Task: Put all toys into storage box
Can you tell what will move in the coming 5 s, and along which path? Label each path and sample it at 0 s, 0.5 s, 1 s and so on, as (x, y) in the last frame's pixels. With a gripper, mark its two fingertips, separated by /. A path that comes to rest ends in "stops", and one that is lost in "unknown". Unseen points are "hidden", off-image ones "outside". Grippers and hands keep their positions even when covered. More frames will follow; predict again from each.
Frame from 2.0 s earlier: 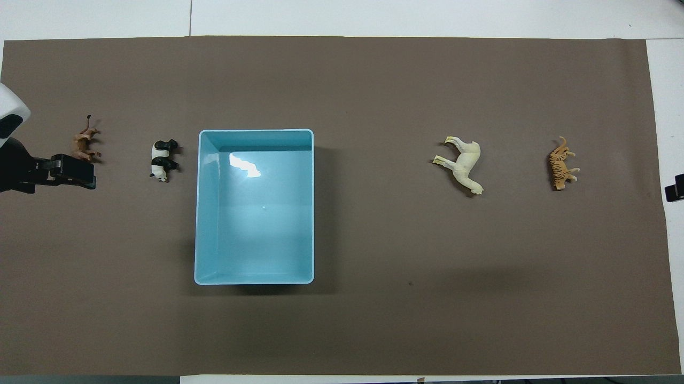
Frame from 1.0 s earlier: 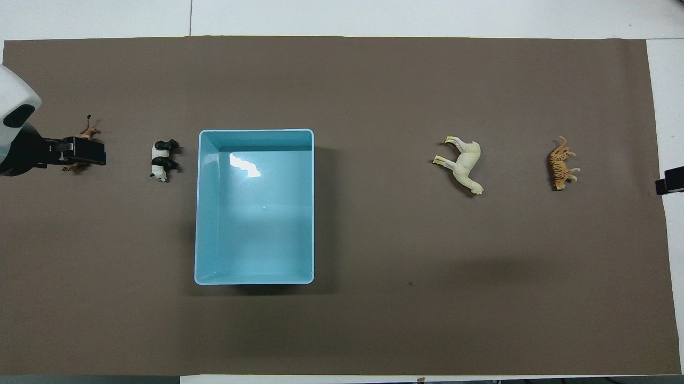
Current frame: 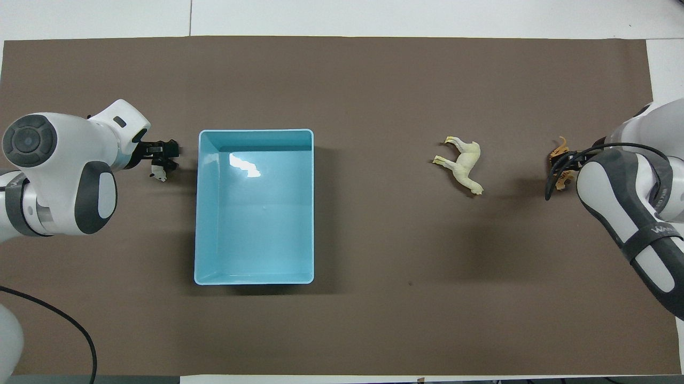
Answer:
toy panda: (162, 160) (162, 159) (162, 158) (144, 132) (202, 145) (279, 205) (279, 205) (279, 205) hidden (279, 205) (279, 205)
orange toy tiger: (561, 165) (561, 165) (561, 165) (576, 165) (630, 164) (629, 165) (519, 165) hidden hidden (240, 212) (240, 212)
robot's left gripper: (170, 150)/(131, 152) (180, 154)/(143, 156) (175, 157)/(154, 158) (151, 127)/(128, 130) (216, 136)/(191, 143) (207, 142)/(160, 152) (78, 130)/(31, 129) (77, 135)/(36, 133) (85, 139)/(45, 137) (86, 140)/(47, 138) (89, 142)/(50, 140)
robot's right gripper: (596, 167)/(556, 167) (583, 166)/(545, 166) (573, 167)/(544, 168) (572, 167)/(558, 167) (633, 165)/(616, 165) (653, 168)/(635, 168) (482, 170)/(464, 167) (294, 195)/(277, 191) (256, 208)/(233, 201) (342, 182)/(296, 164) (468, 148)/(428, 126)

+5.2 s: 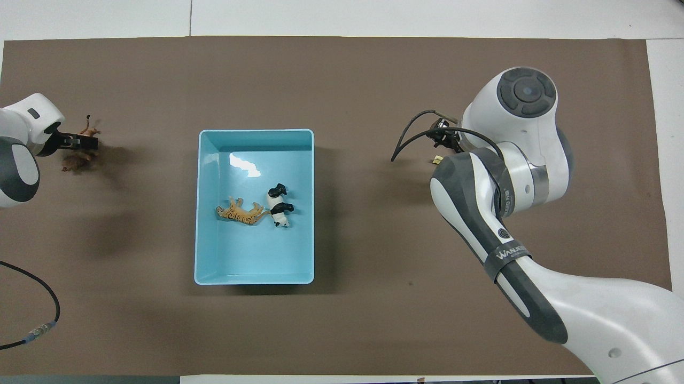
brown toy lion: (82, 149) (79, 146) (90, 130) (152, 129) (246, 172) (256, 177) hidden hidden hidden (251, 177) (251, 177)
cream toy horse: (463, 164) (463, 164) (463, 164) (466, 165) (474, 166) (415, 166) hidden hidden hidden (265, 247) (265, 247)
robot's left gripper: (91, 143)/(54, 141) (82, 142)/(67, 142) (83, 116)/(67, 117) (182, 131)/(164, 137) (241, 170)/(208, 180) (133, 139)/(81, 147) (78, 158)/(21, 164) (76, 172)/(19, 177) stops
robot's right gripper: (473, 161)/(437, 140) (480, 174)/(446, 156) (483, 171)/(450, 152) (475, 170)/(452, 158) (480, 170)/(464, 163) (450, 164)/(428, 156) (281, 197)/(260, 190) (261, 212)/(226, 202) (308, 191)/(263, 171) (500, 125)/(448, 112) (623, 119)/(571, 119)

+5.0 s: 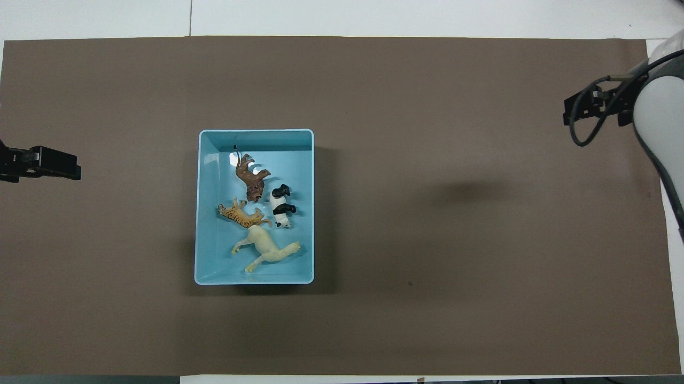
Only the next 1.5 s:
robot's right gripper: (618, 119)/(567, 119) outside/(633, 150) outside/(653, 192) outside/(654, 191)

